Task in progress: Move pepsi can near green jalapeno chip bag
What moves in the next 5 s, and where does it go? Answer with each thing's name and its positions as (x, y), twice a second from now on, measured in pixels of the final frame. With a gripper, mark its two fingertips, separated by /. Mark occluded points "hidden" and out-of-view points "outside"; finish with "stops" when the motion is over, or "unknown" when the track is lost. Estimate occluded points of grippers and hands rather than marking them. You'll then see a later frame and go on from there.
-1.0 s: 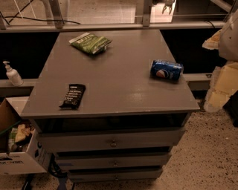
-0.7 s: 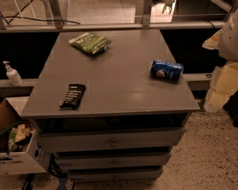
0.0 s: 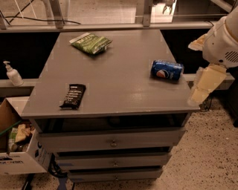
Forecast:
blue pepsi can: (167, 70) (167, 70) (167, 70) (167, 70) (167, 70) (166, 68) (161, 65) (152, 63) (145, 58) (135, 52) (126, 48)
robot gripper: (192, 104)/(190, 46) (177, 95)/(179, 45) (166, 88)/(169, 44) (159, 85)/(164, 48) (155, 81)/(161, 52) (154, 74)/(158, 58) (150, 70)/(154, 55) (142, 67)/(146, 52) (134, 62)/(138, 47) (125, 57)/(129, 42) (117, 54)/(121, 39)

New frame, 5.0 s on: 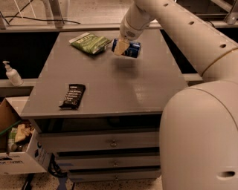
blue pepsi can: (126, 48) (118, 47) (113, 49) (109, 51) (108, 52) stops
robot gripper: (117, 54)/(121, 39) (110, 54)/(113, 39) (106, 55)/(108, 40) (103, 58)/(104, 43) (101, 60)/(102, 41) (101, 63)/(100, 38) (103, 68)/(98, 31) (105, 66)/(103, 30) (113, 64)/(116, 30) (121, 61)/(128, 30) (127, 59)/(136, 31)

